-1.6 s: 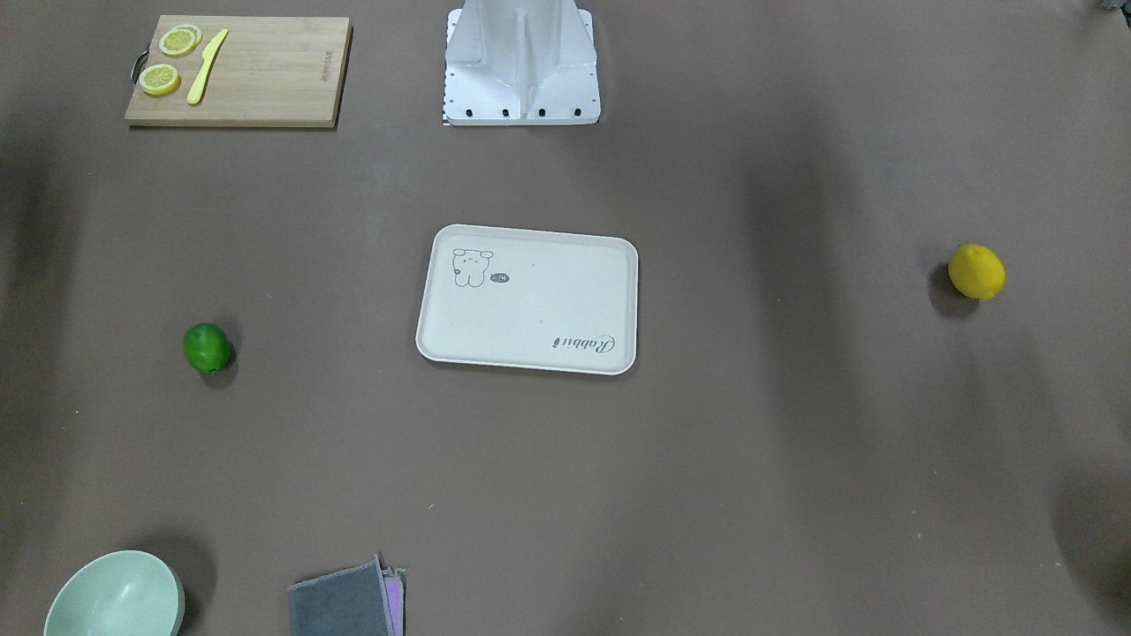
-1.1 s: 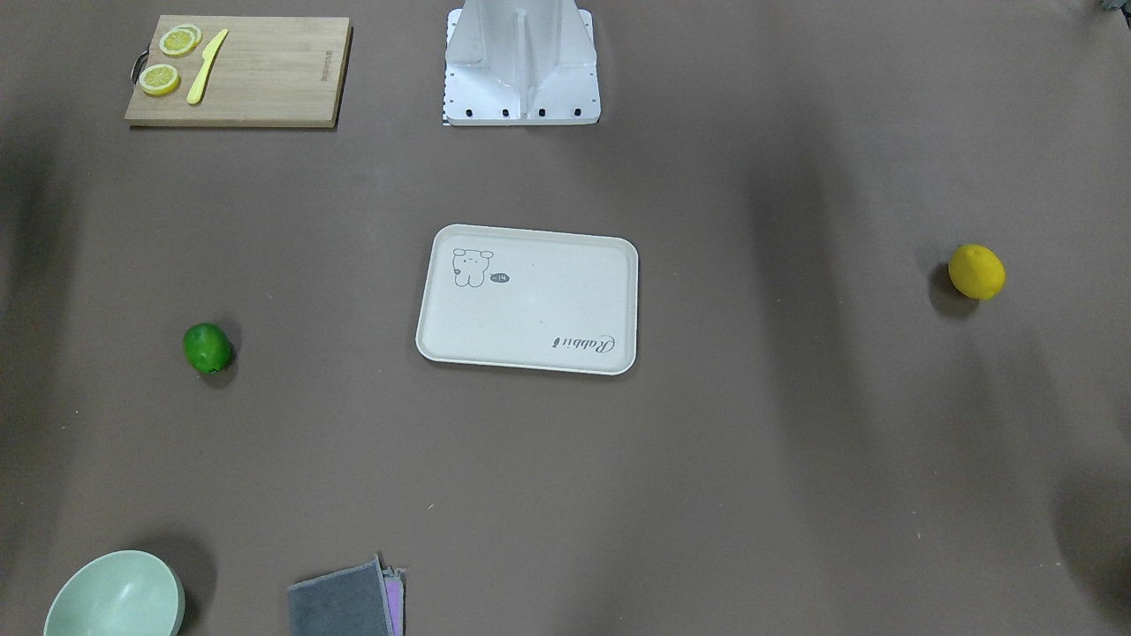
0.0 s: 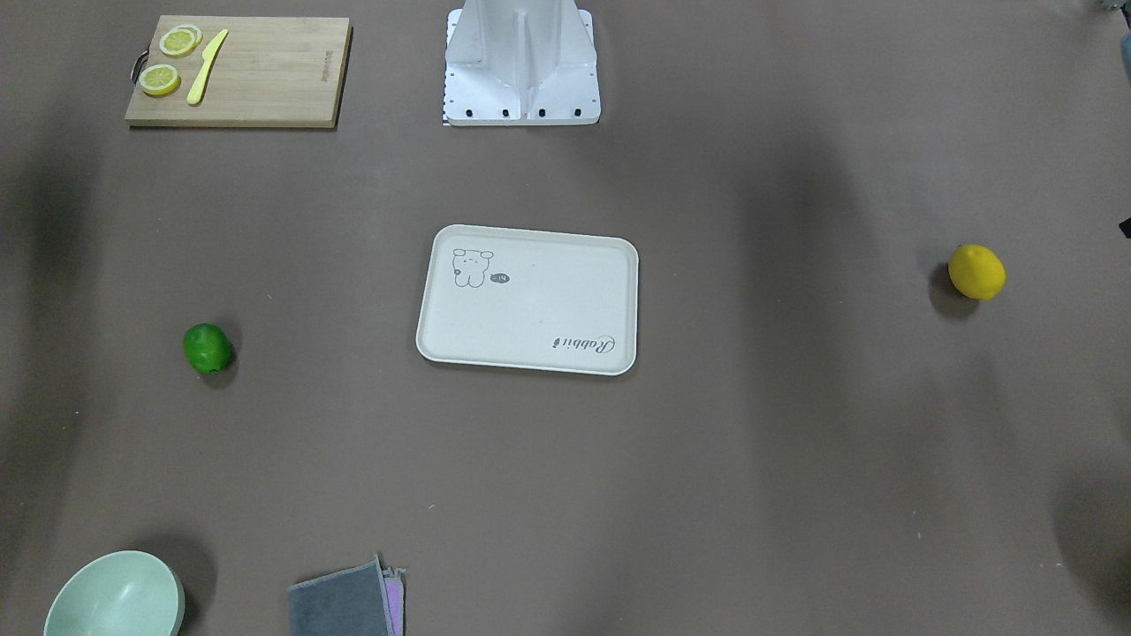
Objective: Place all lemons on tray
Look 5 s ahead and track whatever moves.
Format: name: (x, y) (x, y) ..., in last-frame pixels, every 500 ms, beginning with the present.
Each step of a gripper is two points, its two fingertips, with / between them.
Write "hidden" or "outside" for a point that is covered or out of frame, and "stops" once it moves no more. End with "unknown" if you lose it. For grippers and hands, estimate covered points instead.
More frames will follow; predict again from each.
green lime: (207, 348) (207, 348) (207, 348) (207, 348) (207, 348) (211, 351) (215, 354) (291, 338) (381, 295) (444, 268) (456, 278)
yellow lemon: (975, 272) (975, 272) (975, 272) (975, 272) (975, 272) (969, 270) (963, 267) (956, 260) (977, 265) (988, 274) (976, 291)
robot's left gripper: outside/(1098, 249) (1082, 257)/(1026, 271) (1045, 251)/(993, 260) (1029, 253)/(979, 263) (1013, 261)/(965, 272) (998, 266)/(956, 275) (978, 268)/(945, 275) (968, 259)/(936, 265) (979, 258)/(946, 263) (1018, 271)/(979, 277) (1026, 288)/(983, 295)
robot's right gripper: outside (58, 327)/outside (160, 335)/(88, 338) (230, 348)/(163, 356) (238, 350)/(172, 358) (233, 355)/(183, 361) (230, 363)/(190, 367) (315, 347)/(275, 351) (429, 292)/(391, 297) (466, 267)/(431, 275) (480, 278)/(446, 289)

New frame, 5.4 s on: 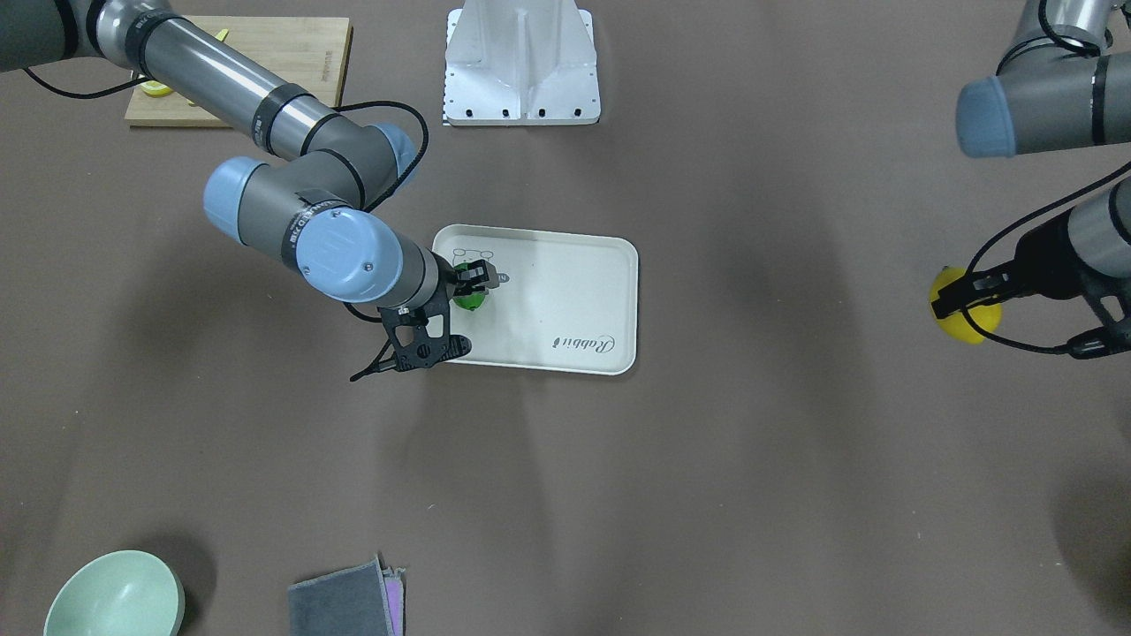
yellow lemon: (967, 306) (834, 304) (710, 273) (644, 260) (623, 263) (602, 266) (602, 262) stops
robot's left gripper: (982, 300)/(937, 310) (851, 298)/(806, 312) (716, 261)/(674, 278) (639, 236)/(601, 253) (620, 230)/(584, 247) (626, 235)/(584, 255) (648, 243)/(596, 269) (764, 274)/(708, 302) (972, 283)/(911, 304) (1124, 251)/(1062, 265) outside/(1128, 228)
robot's right gripper: (479, 290)/(430, 304) (404, 338)/(340, 351) (258, 349)/(198, 365) (152, 341)/(93, 360) (51, 329)/outside outside outside outside outside outside outside

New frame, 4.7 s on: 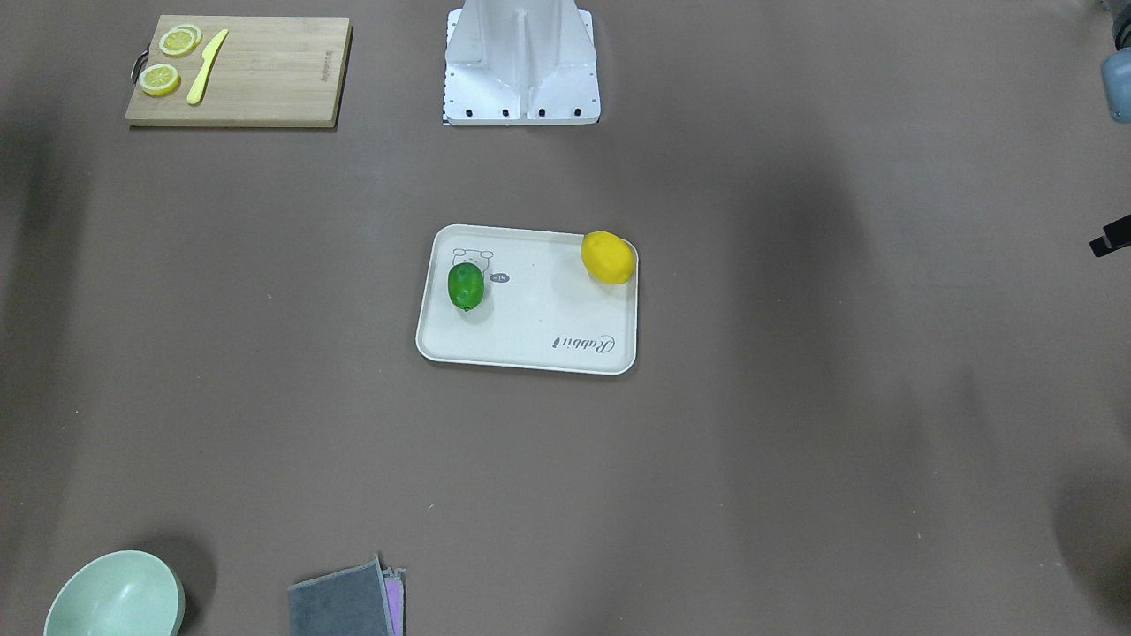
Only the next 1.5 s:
robot's left gripper: outside/(1096, 248) outside outside outside

